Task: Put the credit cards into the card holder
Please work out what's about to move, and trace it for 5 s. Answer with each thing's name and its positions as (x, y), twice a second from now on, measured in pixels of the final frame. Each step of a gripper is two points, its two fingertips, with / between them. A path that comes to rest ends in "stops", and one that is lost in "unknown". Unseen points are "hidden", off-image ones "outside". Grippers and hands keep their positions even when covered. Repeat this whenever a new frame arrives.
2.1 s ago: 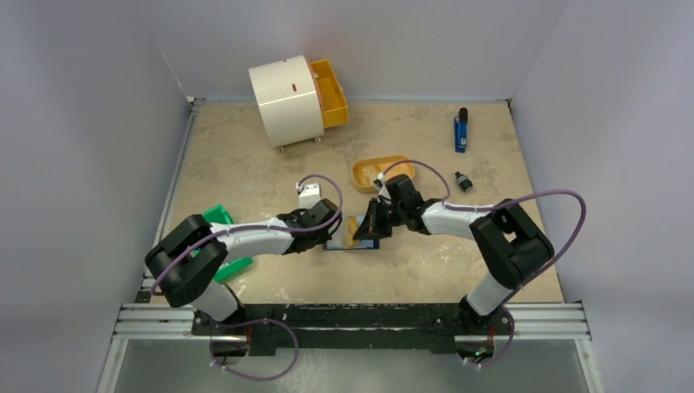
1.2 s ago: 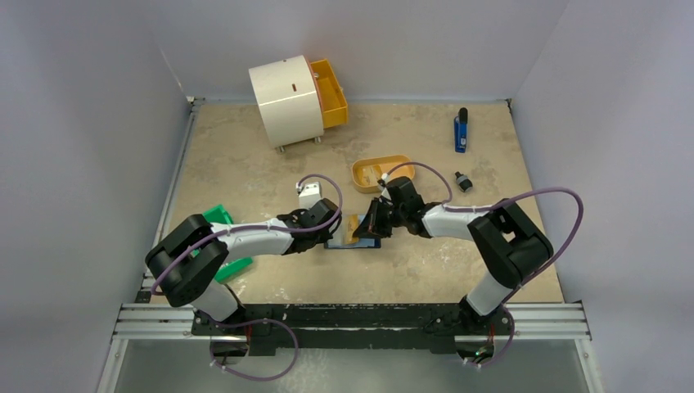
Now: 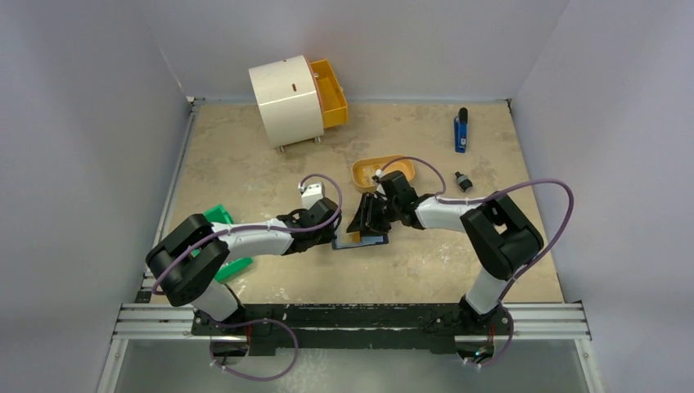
robot's left gripper: (328, 233)/(330, 232) (328, 233)/(330, 232) (328, 232)/(329, 231) (314, 217)/(326, 214) (310, 215)/(322, 211) (311, 219)/(323, 217) stops
robot's right gripper: (348, 230)/(357, 233) (344, 232)/(354, 234) (342, 235)/(357, 236) (379, 186)/(395, 190) (377, 161)/(395, 165) (370, 168)/(390, 168) (373, 173)/(384, 173) (389, 174)/(389, 174) (376, 170)/(395, 171) (374, 174)/(395, 175) (381, 173)/(387, 174)

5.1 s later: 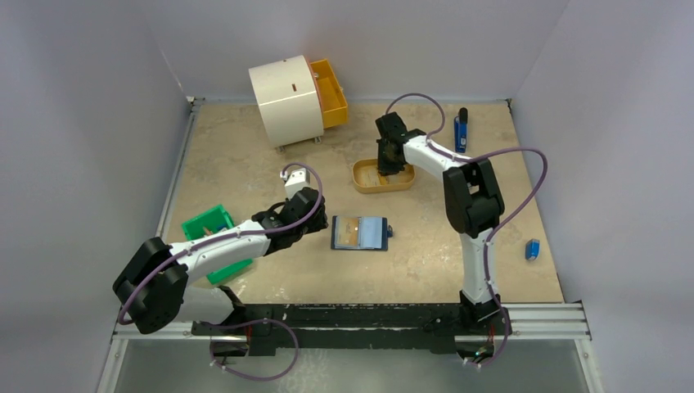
robot's left gripper: (314, 218)/(324, 216) (318, 210)/(328, 208) (322, 208)/(332, 206) (322, 209)/(332, 206) (322, 210)/(332, 207) (323, 210)/(332, 208) (333, 199)/(343, 197) (342, 187)/(351, 184) stops
robot's right gripper: (384, 173)/(386, 173) (381, 170)/(401, 172) (366, 173)/(391, 172) (368, 178)/(389, 174) (383, 178)/(389, 178) (383, 173)/(396, 172) (386, 170)/(410, 173) (382, 172)/(406, 175) (370, 175)/(394, 175) stops

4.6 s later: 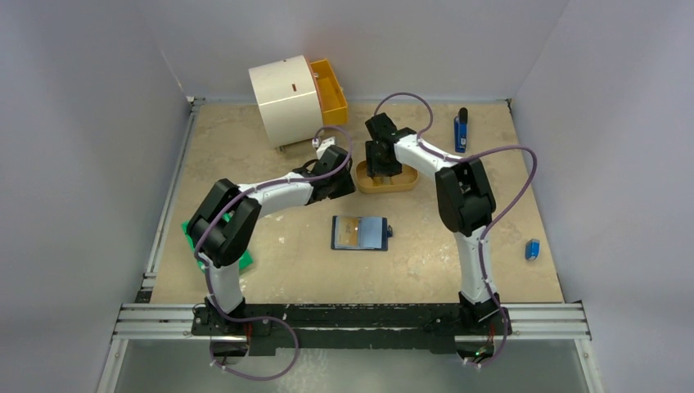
robot's right gripper: (374, 176)/(390, 175) (377, 178)/(392, 177) (384, 168)/(390, 167) (387, 178)/(411, 178) (392, 179)/(406, 179) (399, 178)/(403, 178) (396, 173)/(411, 174) (390, 176)/(413, 180) (384, 176)/(403, 178) stops

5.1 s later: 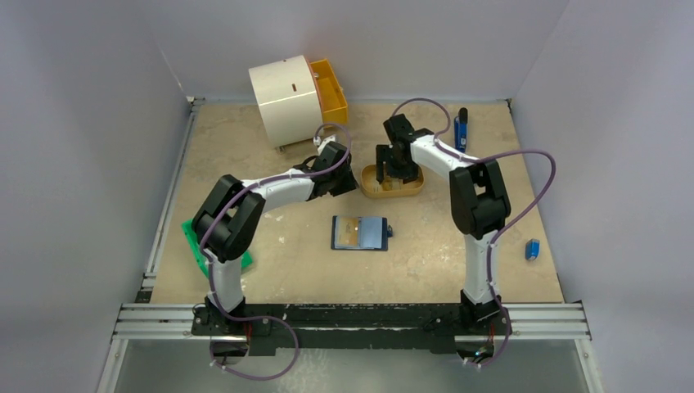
gold credit card: (390, 181) (387, 181) (384, 181) (381, 181) (380, 181) stops
robot's left gripper: (350, 188)/(357, 186) (350, 188)/(357, 186) (350, 188)/(357, 186) (349, 188)/(357, 186) (350, 189)/(357, 186) (352, 192)/(359, 189) (350, 193)/(357, 190) (351, 191)/(358, 189) (344, 178)/(351, 175) (330, 183)/(337, 180) (326, 187)/(333, 184)
robot's right gripper: (382, 182)/(403, 182) (386, 180)/(394, 180) (374, 182)/(382, 182) (377, 182)/(387, 185) (383, 178)/(396, 184) (369, 176)/(380, 182) (368, 177)/(374, 181) (365, 179)/(373, 185) (374, 163)/(394, 170) (365, 176)/(390, 181) (365, 178)/(387, 181)

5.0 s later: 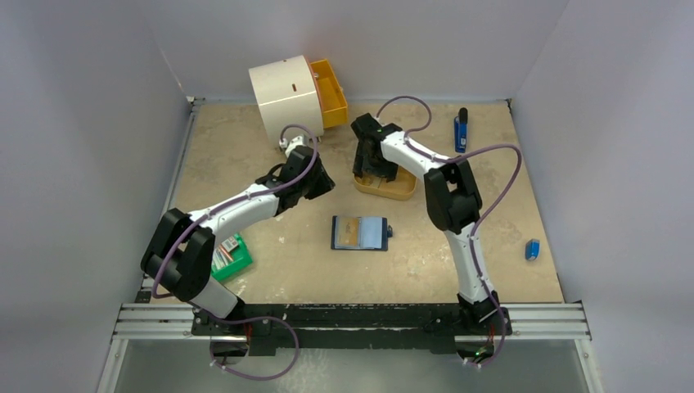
gold credit card: (376, 178) (380, 179) (386, 181) (385, 179) (383, 174) (383, 172) (382, 168) (381, 167) (378, 163) (373, 158) (373, 157)
robot's left gripper: (326, 187)/(333, 184) (326, 187)/(333, 184) (326, 183)/(333, 180) (325, 180)/(332, 177) (347, 171)/(360, 165) (364, 171)/(376, 170) (368, 174)/(379, 173) (373, 167)/(381, 165) (378, 166)/(379, 166) (367, 165)/(368, 165) (368, 166)/(369, 166)
robot's right gripper: (364, 177)/(387, 181) (373, 180)/(387, 183) (381, 182)/(394, 185) (382, 172)/(396, 175) (379, 158)/(394, 163) (376, 160)/(390, 165) (377, 155)/(391, 161) (376, 155)/(390, 160) (374, 153)/(395, 162) (382, 164)/(396, 172) (378, 151)/(383, 157)

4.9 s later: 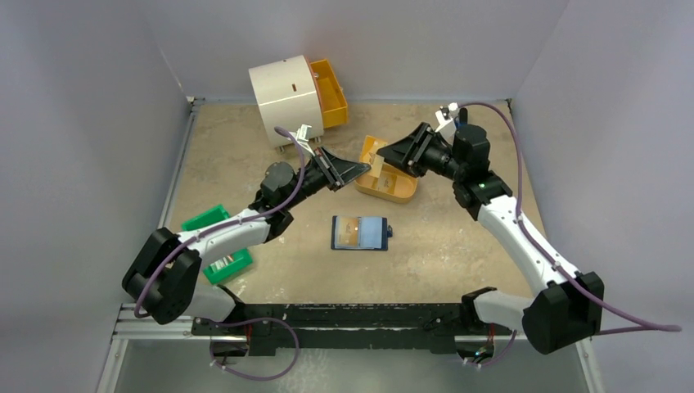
gold credit card: (373, 156) (372, 158) (373, 161) (374, 164) (373, 165) (373, 166) (373, 163) (375, 161) (374, 165) (374, 167) (373, 172)
robot's left gripper: (368, 166)/(369, 165) (367, 170)/(370, 167) (368, 167)/(370, 163) (360, 160)/(360, 157) (361, 157)/(359, 154) (361, 156)/(360, 155) (362, 153)/(362, 153) (365, 151)/(365, 150) stops
robot's right gripper: (379, 151)/(385, 157) (378, 153)/(378, 153) (378, 155)/(378, 155) (379, 160)/(379, 160) (379, 158)/(379, 158) (379, 158)/(379, 158) (379, 157)/(379, 157) (380, 155)/(380, 155) (378, 158)/(378, 158) (378, 161)/(378, 161) (378, 165)/(378, 165)

